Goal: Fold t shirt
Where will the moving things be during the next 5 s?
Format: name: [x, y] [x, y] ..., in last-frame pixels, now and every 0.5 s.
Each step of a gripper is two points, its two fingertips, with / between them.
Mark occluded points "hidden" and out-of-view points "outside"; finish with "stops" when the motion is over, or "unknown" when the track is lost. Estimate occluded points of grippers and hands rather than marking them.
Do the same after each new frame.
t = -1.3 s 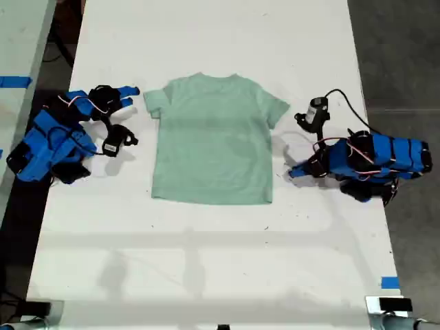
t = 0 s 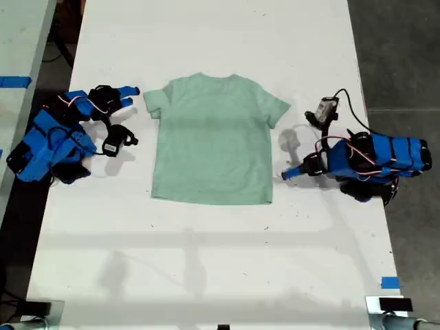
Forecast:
robot's right gripper: [292, 173]/[286, 174] [305, 100]/[287, 96] [300, 103]/[287, 98] [295, 108]/[287, 105] [286, 96]/[286, 95] [239, 89]/[239, 89] [222, 112]/[221, 111] [234, 99]/[228, 98] [287, 147]/[286, 147] [295, 160]/[290, 159] [295, 158]/[288, 159]

